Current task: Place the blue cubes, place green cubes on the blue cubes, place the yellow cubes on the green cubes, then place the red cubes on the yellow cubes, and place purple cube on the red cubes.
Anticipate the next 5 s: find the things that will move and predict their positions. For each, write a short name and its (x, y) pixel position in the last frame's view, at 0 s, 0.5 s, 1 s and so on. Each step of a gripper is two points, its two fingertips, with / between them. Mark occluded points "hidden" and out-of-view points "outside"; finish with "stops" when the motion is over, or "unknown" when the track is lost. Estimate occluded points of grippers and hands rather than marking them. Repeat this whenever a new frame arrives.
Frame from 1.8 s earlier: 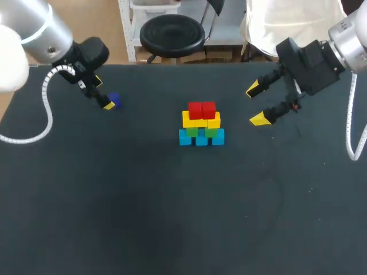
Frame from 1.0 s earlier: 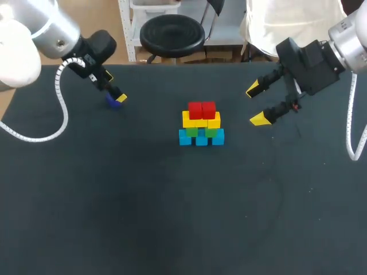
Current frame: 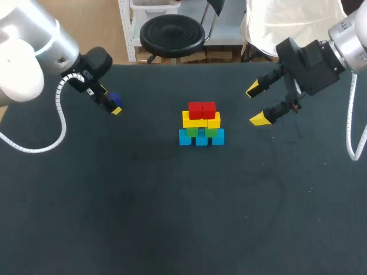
purple cube: (114, 100) (114, 100) (116, 99) (118, 98) (125, 91) (139, 84) (149, 80) (151, 78) (153, 77) (166, 84) (173, 92)
robot's left gripper: (104, 93)/(117, 110) (106, 91)/(119, 107) (109, 94)/(118, 105) (114, 99)/(118, 104) (123, 85)/(126, 91) (142, 84)/(143, 92) (152, 75)/(153, 83) (152, 75)/(152, 84) (154, 74)/(155, 82) (164, 84)/(166, 92) (174, 89)/(174, 98)

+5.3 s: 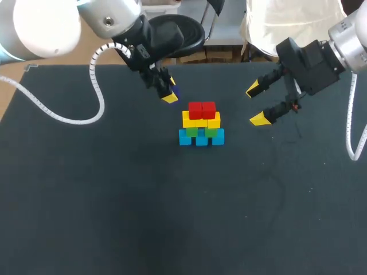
purple cube: (171, 94) (186, 89) (193, 97) (200, 104) (212, 103) (210, 110) (208, 112) (208, 113) (209, 112) stops
robot's left gripper: (173, 90)/(173, 99) (188, 86)/(188, 95) (199, 96)/(201, 104) (200, 100)/(201, 108) (213, 98)/(214, 107) (210, 106)/(212, 115) (209, 110)/(210, 119) (211, 108)/(211, 118) (209, 107)/(209, 116) stops

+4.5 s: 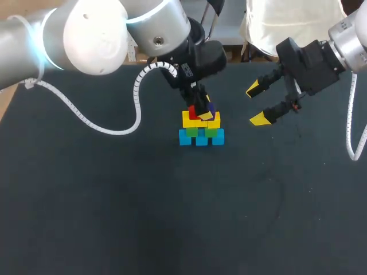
purple cube: (207, 111) (206, 110) (205, 110) (205, 109) (205, 107) (205, 106) (205, 105) (204, 105) (203, 105) stops
robot's left gripper: (207, 107)/(208, 116) (207, 106)/(208, 115) (206, 104)/(207, 113) (206, 105)/(207, 114) (205, 102)/(207, 111) (205, 101)/(206, 110) (204, 101)/(206, 110) (204, 102)/(206, 110) (203, 101)/(205, 110) (203, 100)/(205, 108) (202, 98)/(204, 106)

